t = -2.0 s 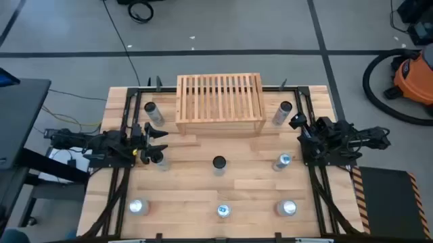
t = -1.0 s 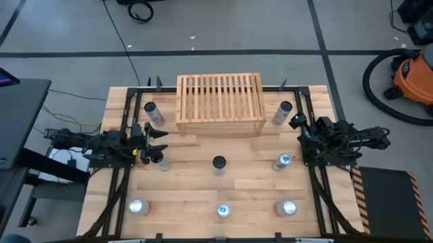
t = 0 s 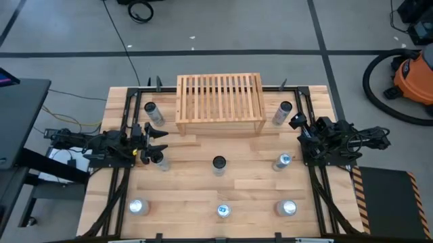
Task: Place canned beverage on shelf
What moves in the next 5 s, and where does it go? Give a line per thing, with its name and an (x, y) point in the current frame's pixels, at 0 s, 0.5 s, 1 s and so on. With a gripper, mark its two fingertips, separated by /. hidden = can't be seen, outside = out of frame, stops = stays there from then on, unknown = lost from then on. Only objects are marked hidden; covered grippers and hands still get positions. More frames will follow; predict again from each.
robot's left gripper: (169, 134)/(168, 146) (169, 134)/(168, 146) (168, 134)/(168, 146) (168, 134)/(168, 146) (157, 118)/(160, 131) (150, 98)/(161, 107) (147, 94)/(159, 101) (143, 97)/(156, 102) (147, 103)/(159, 107) (146, 107)/(157, 111) (147, 108)/(157, 111)

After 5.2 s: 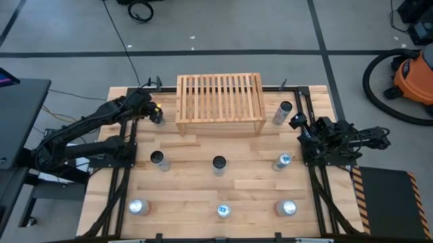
silver can with black lid: (155, 114) (157, 111) (159, 101) (165, 93) (175, 87) (183, 81) (186, 79) stops
robot's left gripper: (148, 107)/(157, 111) (148, 102)/(158, 106) (149, 91)/(159, 95) (154, 79)/(164, 84) (166, 72)/(177, 77) (177, 70)/(187, 76) (180, 70)/(189, 76) (180, 70)/(189, 75) (179, 70)/(190, 77) (181, 67)/(192, 75) (177, 62)/(189, 70)

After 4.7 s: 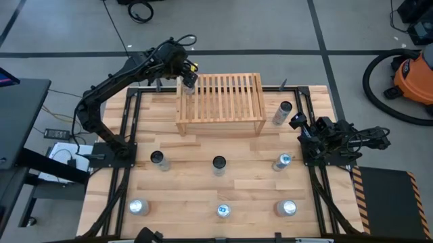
robot's left gripper: (180, 66)/(192, 74) (174, 61)/(186, 69) (180, 76)/(188, 89) (181, 94)/(189, 108) (182, 106)/(188, 121) (183, 107)/(188, 123) (183, 107)/(188, 123) (184, 107)/(189, 122) (181, 114)/(186, 128) (167, 122)/(174, 135) (161, 131)/(171, 143)

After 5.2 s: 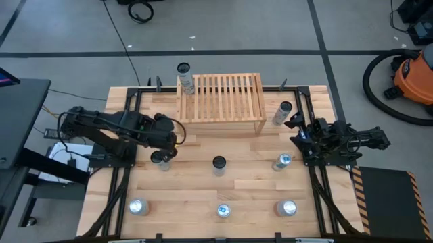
robot's left gripper: (160, 134)/(171, 146) (155, 138)/(166, 149) (154, 140)/(166, 151) (150, 153)/(162, 164) (151, 151)/(163, 161) (154, 137)/(165, 148) (136, 145)/(148, 152) (140, 154)/(152, 162) (143, 155)/(155, 162) (149, 154)/(161, 161) (153, 154)/(164, 163)

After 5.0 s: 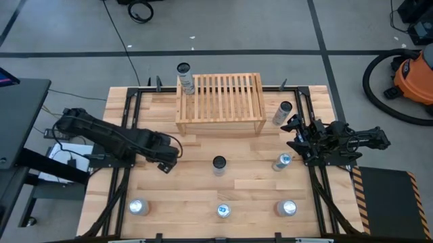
silver can with black lid: (160, 161) (162, 160) (168, 155) (182, 145) (187, 133) (190, 122) (193, 118) (198, 113) (203, 110) (207, 112) (208, 113)
robot's left gripper: (153, 154)/(164, 163) (155, 155)/(164, 162) (161, 151)/(170, 159) (171, 136)/(180, 143) (173, 118)/(182, 125) (177, 114)/(186, 120) (179, 109)/(188, 116) (186, 106)/(195, 110) (188, 106)/(198, 108) (193, 108)/(202, 111) (194, 109)/(203, 112)
robot's right gripper: (286, 142)/(280, 128) (286, 142)/(280, 128) (286, 142)/(280, 128) (285, 139)/(280, 124) (284, 133)/(280, 119) (262, 129)/(261, 113) (230, 123)/(233, 108) (210, 120)/(213, 104) (202, 117)/(205, 101) (203, 119)/(206, 104) (204, 118)/(206, 106)

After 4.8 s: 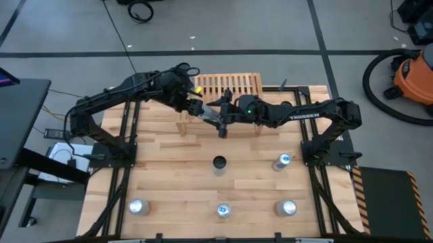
silver can with black lid: (208, 113) (208, 113) (208, 111) (207, 110) (207, 110) (208, 111) (208, 109) (209, 104) (209, 99) (208, 92) (206, 86)
robot's left gripper: (194, 109)/(203, 112) (194, 108)/(203, 112) (195, 107)/(204, 111) (195, 107)/(204, 110) (195, 106)/(204, 110) (194, 106)/(204, 109) (194, 104)/(204, 107) (194, 98)/(207, 102) (198, 90)/(208, 99) (184, 76)/(193, 87) (181, 83)/(188, 96)
robot's right gripper: (203, 120)/(206, 104) (204, 118)/(206, 106) (204, 117)/(206, 105) (204, 117)/(206, 105) (204, 117)/(206, 105) (204, 117)/(206, 105) (204, 117)/(206, 105) (204, 116)/(207, 104) (208, 106)/(213, 95) (208, 96)/(213, 86) (202, 90)/(205, 80)

